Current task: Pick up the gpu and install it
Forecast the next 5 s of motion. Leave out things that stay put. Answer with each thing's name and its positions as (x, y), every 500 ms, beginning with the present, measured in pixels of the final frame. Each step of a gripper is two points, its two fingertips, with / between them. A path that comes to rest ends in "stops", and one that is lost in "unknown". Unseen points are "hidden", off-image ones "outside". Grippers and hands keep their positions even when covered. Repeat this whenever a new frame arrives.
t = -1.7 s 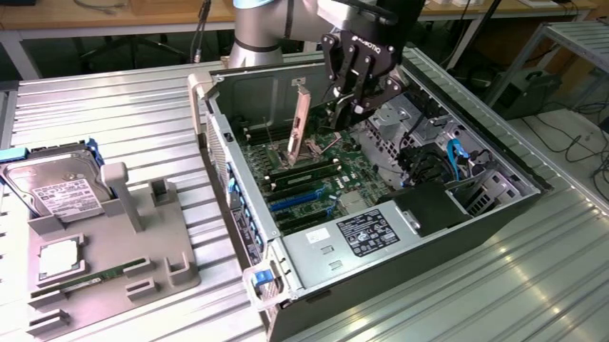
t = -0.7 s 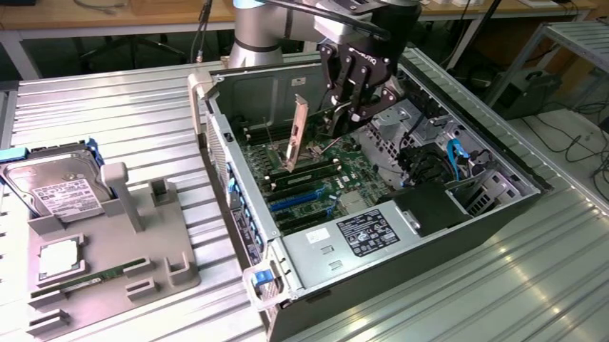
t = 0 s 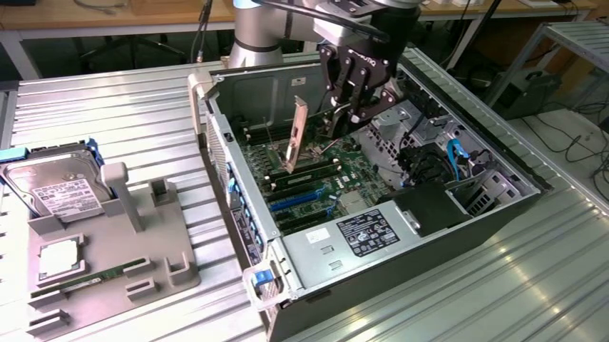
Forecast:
graphics card with metal bracket: (312, 145) (310, 147) (308, 149) (306, 151) (304, 152) (303, 153) (302, 155) stops
gripper: (338, 123)/(346, 130) (337, 124)/(346, 131) (336, 128)/(344, 135) (334, 130)/(341, 137) (331, 132)/(338, 140) (330, 134)/(337, 141) (329, 135)/(336, 143) (328, 137)/(336, 144) stops

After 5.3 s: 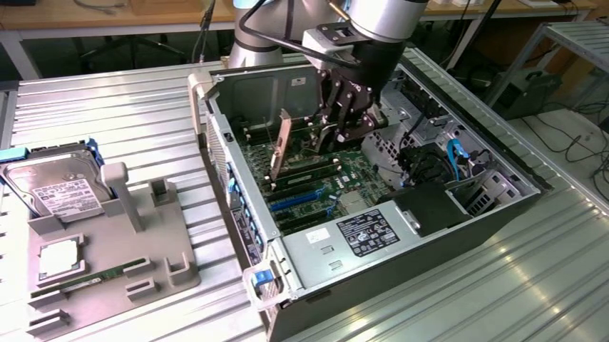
graphics card with metal bracket: (297, 156) (300, 157) (302, 157) (303, 158) (303, 161) (303, 161) (303, 162) (303, 163) (302, 164) stops

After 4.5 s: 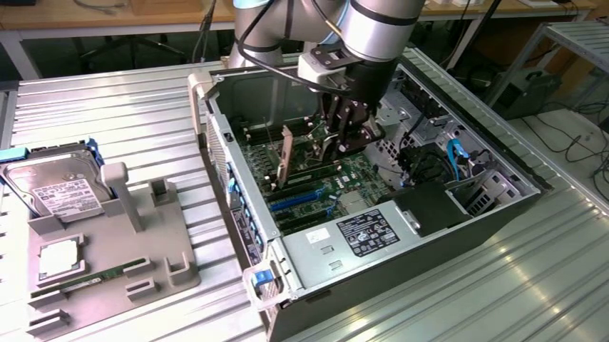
graphics card with metal bracket: (302, 165) (300, 168) (298, 170) (296, 173) (295, 176) (293, 179) (291, 181) (289, 183) stops
gripper: (331, 149)/(337, 156) (331, 150)/(336, 158) (330, 154)/(335, 162) (327, 158)/(332, 165) (323, 162)/(328, 170) (318, 166)/(323, 174) (317, 169)/(321, 177) (313, 171)/(317, 178) (310, 174)/(315, 182) (309, 176)/(313, 184) (307, 179)/(311, 187)

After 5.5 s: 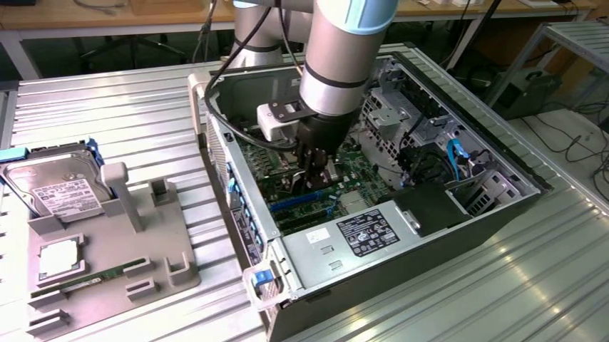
gripper: (303, 182)/(307, 190) (301, 183)/(305, 191) (300, 184)/(304, 192) (299, 186)/(303, 194) (298, 188)/(302, 196) (297, 190)/(302, 198) (297, 193)/(301, 200) (296, 193)/(301, 201) (296, 192)/(301, 201) (296, 188)/(302, 199) (299, 175)/(305, 186)

